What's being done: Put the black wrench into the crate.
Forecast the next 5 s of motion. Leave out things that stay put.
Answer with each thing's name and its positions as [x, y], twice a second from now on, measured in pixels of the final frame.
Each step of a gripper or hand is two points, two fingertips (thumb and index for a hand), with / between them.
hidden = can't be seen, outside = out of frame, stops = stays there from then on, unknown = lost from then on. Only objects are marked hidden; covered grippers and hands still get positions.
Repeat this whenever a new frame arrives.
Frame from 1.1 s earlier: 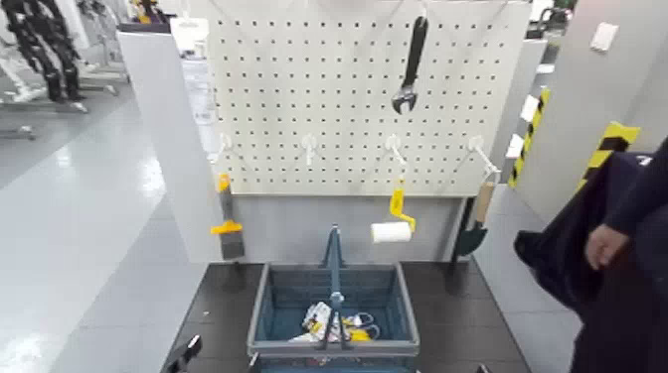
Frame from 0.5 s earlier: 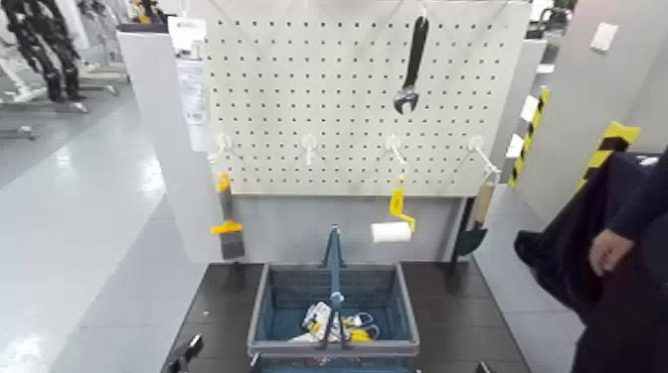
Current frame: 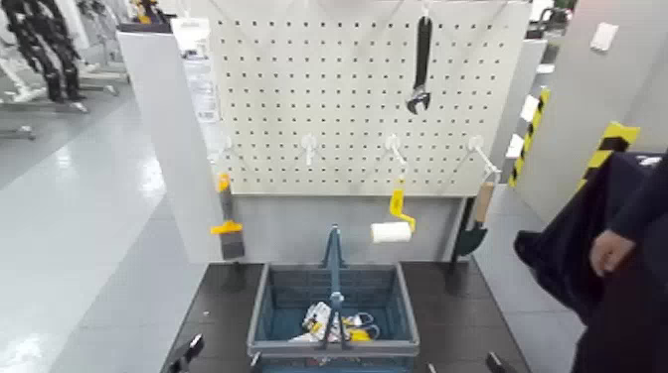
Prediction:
left gripper: [200, 337]/[258, 353] [203, 334]/[260, 351] [205, 332]/[263, 349] [210, 328]/[267, 346] [214, 324]/[270, 343] [218, 320]/[274, 340] [221, 317]/[277, 338] [225, 315]/[280, 335] [228, 313]/[283, 334] stops
right gripper: [430, 366]/[491, 354] [440, 331]/[498, 321] [448, 294]/[502, 286] [443, 250]/[495, 240] [438, 205]/[488, 194] [433, 162]/[481, 149] [429, 123]/[474, 109] [418, 94]/[458, 80] [407, 81]/[441, 71] [398, 78]/[424, 73] [402, 72]/[414, 70]

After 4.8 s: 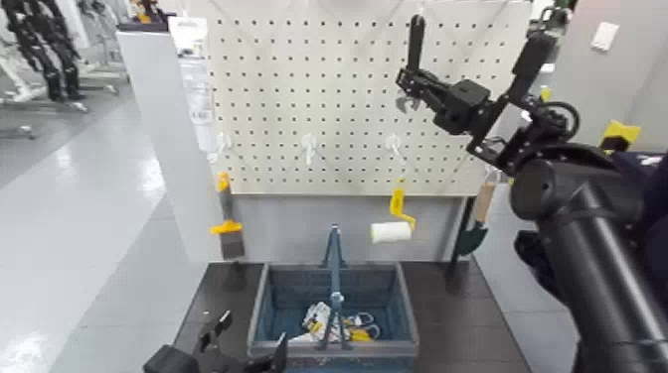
black adjustable wrench: [412, 66] [413, 64] [426, 41] [408, 99] [388, 185] [379, 241] [373, 277] [363, 297] [353, 316] [346, 328] [344, 329]
right gripper: [402, 73]/[414, 71] [402, 71]/[413, 69] [413, 47]/[424, 45] [397, 106]/[407, 104] [380, 192]/[390, 189] [372, 248]/[382, 245] [367, 283]/[377, 280] [363, 292]/[376, 287] [359, 300]/[376, 293] [368, 287]/[399, 273] [389, 292]/[434, 277]
human hand on the left: outside outside outside outside [606, 271]/[598, 277] [605, 272]/[598, 278] [605, 272]/[598, 278] [607, 271]/[599, 277] [608, 269]/[601, 276] [608, 261]/[600, 266] [605, 251]/[599, 257]

